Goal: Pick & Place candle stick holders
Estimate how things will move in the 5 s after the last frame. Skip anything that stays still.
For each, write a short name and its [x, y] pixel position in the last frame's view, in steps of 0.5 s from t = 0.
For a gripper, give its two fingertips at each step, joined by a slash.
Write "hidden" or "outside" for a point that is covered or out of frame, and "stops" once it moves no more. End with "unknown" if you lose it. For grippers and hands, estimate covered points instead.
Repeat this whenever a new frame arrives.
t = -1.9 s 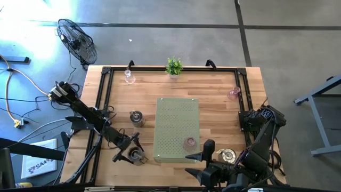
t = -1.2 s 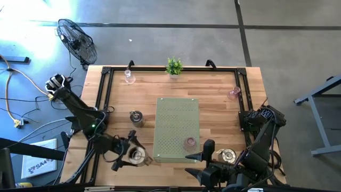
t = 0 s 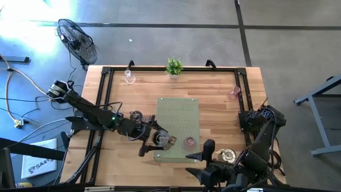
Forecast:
robot's left gripper: [168, 134]/[164, 149] [170, 136]/[166, 151] [172, 134]/[168, 150] [173, 137]/[168, 153] [174, 137]/[168, 153] [173, 134]/[167, 151] [151, 107]/[149, 125] [125, 87]/[133, 101] [108, 78]/[118, 87] [103, 77]/[113, 83] [112, 86]/[120, 93]
robot's right gripper: [186, 168]/[186, 156] [186, 168]/[186, 156] [186, 168]/[186, 156] [187, 167]/[187, 156] [187, 167]/[187, 156] [187, 167]/[187, 156] [187, 167]/[187, 156] [187, 167]/[188, 155] [187, 166]/[188, 155] [185, 159]/[186, 149] [181, 156]/[181, 146]

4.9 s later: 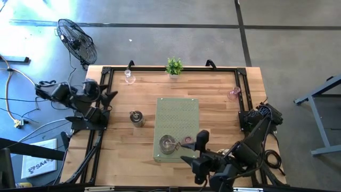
robot's left gripper: [110, 85]/[118, 92] [120, 91]/[126, 100] [124, 88]/[132, 94] [125, 70]/[133, 73] [124, 72]/[134, 74] [122, 66]/[132, 68] [121, 70]/[131, 73] [123, 71]/[133, 74] [123, 71]/[133, 75] [123, 72]/[132, 76] [126, 71]/[135, 76]
robot's right gripper: [181, 156]/[182, 146] [180, 155]/[180, 145] [178, 155]/[176, 145] [180, 162]/[179, 151] [182, 163]/[182, 152] stops

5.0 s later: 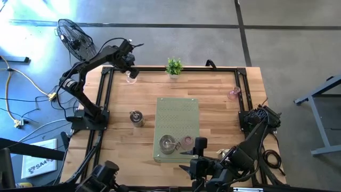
clear glass candlestick holder: [131, 77] [132, 77] [132, 77] [133, 78] [133, 78] [131, 73] [128, 70] stops
robot's left gripper: [126, 71]/[135, 76] [126, 73]/[135, 78] [129, 74]/[138, 79] [129, 74]/[136, 78] [132, 76]/[136, 78] [129, 71]/[132, 73] [124, 67]/[128, 70] stops
robot's right gripper: [180, 165]/[181, 153] [180, 165]/[181, 154] [180, 165]/[181, 154] [180, 165]/[181, 153] [180, 165]/[181, 153] [180, 165]/[181, 153] [179, 162]/[180, 151] [170, 153]/[172, 142] [168, 152]/[170, 141] [166, 149]/[169, 138] [170, 147]/[173, 135]

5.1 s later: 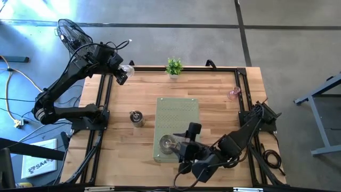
clear glass candlestick holder: [126, 70] [127, 71] [127, 72] [127, 73] [128, 74] [137, 90] [148, 108] [155, 119] stops
robot's left gripper: [123, 68]/[127, 72] [123, 69]/[127, 73] [123, 69]/[127, 73] [123, 69]/[127, 73] [124, 71]/[127, 75] [128, 81]/[129, 87] [147, 104]/[145, 110] [155, 115]/[152, 122] stops
robot's right gripper: [170, 146]/[174, 134] [172, 139]/[177, 128] [170, 141]/[174, 129] [167, 155]/[168, 139] [168, 131]/[176, 116] [164, 124]/[172, 109] [161, 133]/[167, 117] [158, 132]/[164, 116] [158, 127]/[164, 112] [155, 127]/[160, 113] [156, 125]/[160, 112]

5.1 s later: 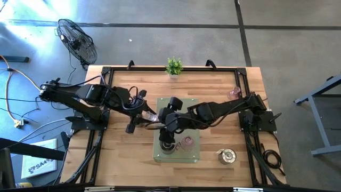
clear glass candlestick holder: [156, 118] [156, 118] [159, 117] [162, 115] [181, 120] [202, 123] [217, 115] [222, 105] [213, 107] [205, 112] [197, 117]
robot's left gripper: [156, 115]/[154, 122] [156, 115]/[154, 122] [156, 114]/[153, 122] [150, 111]/[146, 120] [140, 110]/[135, 119] [141, 117]/[137, 125] [143, 120]/[138, 128] [144, 120]/[140, 128] [151, 123]/[147, 130] [150, 129]/[146, 137] [151, 135]/[148, 144]
robot's right gripper: [156, 125]/[160, 112] [157, 124]/[161, 112] [157, 123]/[162, 111] [161, 121]/[166, 110] [172, 123]/[178, 112] [194, 126]/[202, 115] [208, 115]/[216, 106] [213, 107]/[220, 99] [206, 111]/[209, 101] [200, 113]/[201, 103] [193, 123]/[191, 113]

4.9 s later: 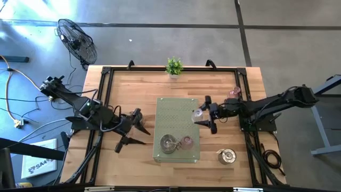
clear glass candlestick holder: [198, 116] [192, 120] [190, 121] [187, 126] stops
robot's right gripper: [194, 122]/[193, 112] [190, 126]/[187, 117] [188, 128]/[185, 119] [183, 135]/[180, 124] [183, 135]/[180, 125] [182, 132]/[179, 122] [182, 134]/[179, 123] [183, 134]/[180, 124] [183, 135]/[180, 122] [181, 132]/[177, 117] [182, 134]/[177, 118]

